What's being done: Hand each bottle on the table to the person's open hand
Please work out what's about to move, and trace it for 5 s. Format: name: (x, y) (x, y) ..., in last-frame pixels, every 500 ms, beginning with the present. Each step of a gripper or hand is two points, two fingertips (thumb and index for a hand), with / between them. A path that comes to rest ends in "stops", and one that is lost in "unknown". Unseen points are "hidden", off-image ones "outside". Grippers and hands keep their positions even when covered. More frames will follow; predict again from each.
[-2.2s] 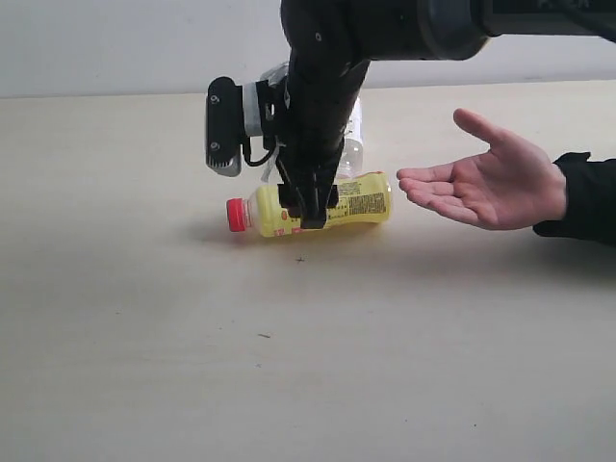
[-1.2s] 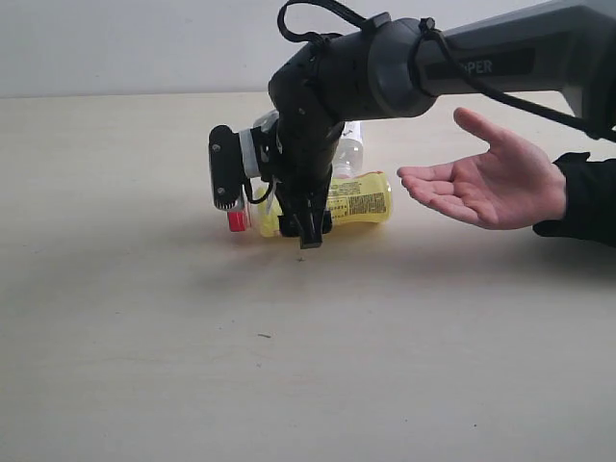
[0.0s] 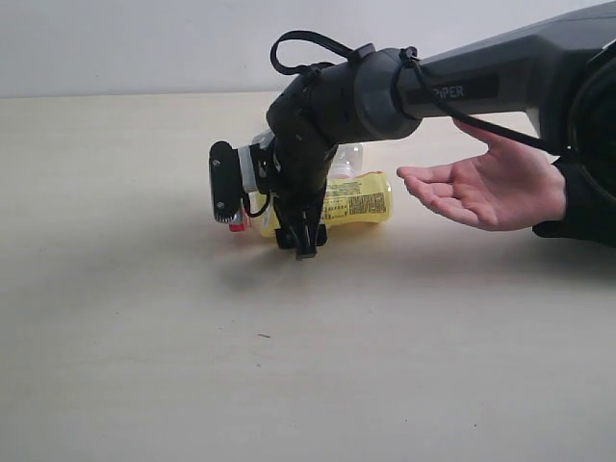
yellow bottle with red cap: (313, 206) (316, 207) (286, 189) (363, 149) (440, 110) (501, 110) (491, 159) (477, 175) (475, 176) (470, 177) (498, 143)
person's hand: (454, 119)/(398, 171) (453, 119)/(398, 172) (452, 116)/(397, 173) (451, 119)/(396, 174) (450, 122)/(395, 175) (449, 123)/(394, 174) (451, 126)/(394, 170) (455, 129)/(397, 160) (456, 130)/(398, 156) (460, 127)/(400, 152) (499, 92)/(432, 110)
robot's right gripper: (295, 241)/(286, 176) (297, 236)/(291, 187) (264, 219)/(260, 165) (194, 144)/(257, 98) (292, 61)/(373, 34) (444, 82)/(518, 75) (425, 139)/(483, 134) (427, 154)/(483, 146) (425, 154)/(487, 144) (423, 154)/(489, 144) (435, 99)/(507, 89)

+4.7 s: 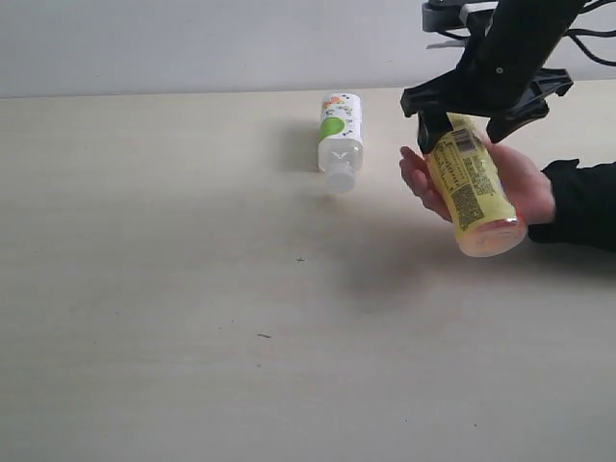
yellow bottle with red cap: (468, 177) (519, 121) (570, 64) hidden hidden hidden hidden hidden hidden hidden hidden
person's hand: (462, 125)/(402, 149) (524, 69)/(452, 84) (586, 13)/(501, 18) outside outside outside outside outside outside outside outside
robot's right gripper: (424, 144)/(490, 135) (474, 78)/(513, 73) (577, 101)/(578, 101) outside outside outside stops

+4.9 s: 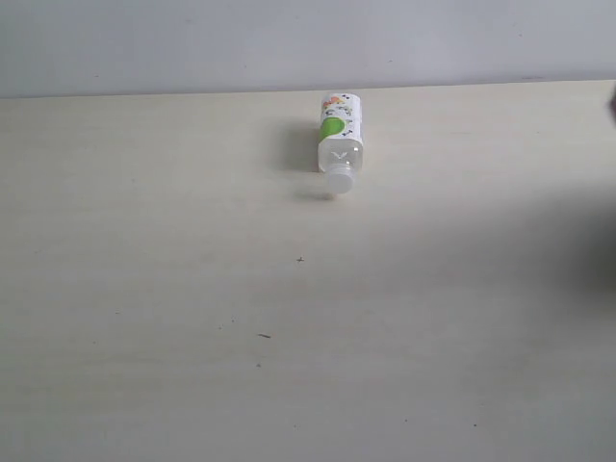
clear bottle with white and green label: (341, 141) (341, 141) (341, 141) (341, 141) (341, 141) (341, 141) (341, 141) (341, 141) (339, 142) (335, 121) (353, 89)
person's hand: outside (445, 112)/(385, 155) (443, 115)/(385, 158) (443, 122)/(386, 165) (444, 125)/(389, 170) (444, 126)/(391, 170) (442, 129)/(391, 171) (441, 133)/(391, 172) (439, 135)/(391, 172) stops
robot's right gripper: outside outside outside outside (340, 57)/(365, 55) (294, 95)/(356, 94) (299, 107)/(369, 102) (302, 121)/(368, 116) (308, 130)/(356, 127) (313, 123)/(355, 120) (310, 42)/(361, 40)

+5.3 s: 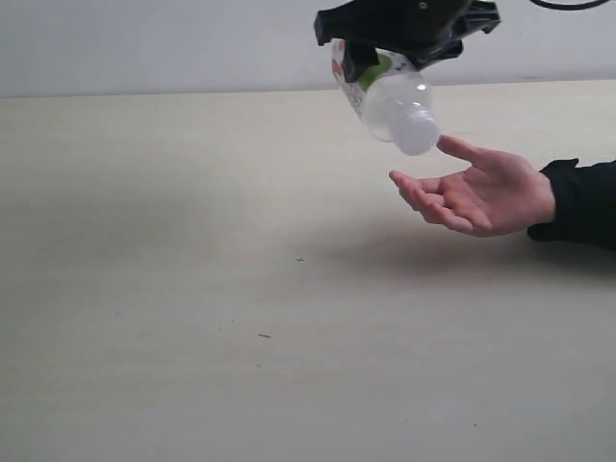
clear bottle with white and green label: (383, 91) (490, 146) (488, 194) (475, 202) (483, 190) (533, 98) (582, 31) hidden hidden hidden hidden
person's hand: (438, 140)/(391, 173) (440, 142)/(390, 175) (444, 145)/(391, 177) (451, 147)/(396, 175) (468, 132)/(410, 162) (512, 49)/(454, 83) (563, 0)/(504, 12) outside outside outside outside
robot's right gripper: (350, 74)/(405, 69) (486, 136)/(552, 133) (449, 175)/(505, 172) (439, 181)/(494, 178) (447, 115)/(539, 103) (613, 161)/(613, 161) outside outside outside outside outside

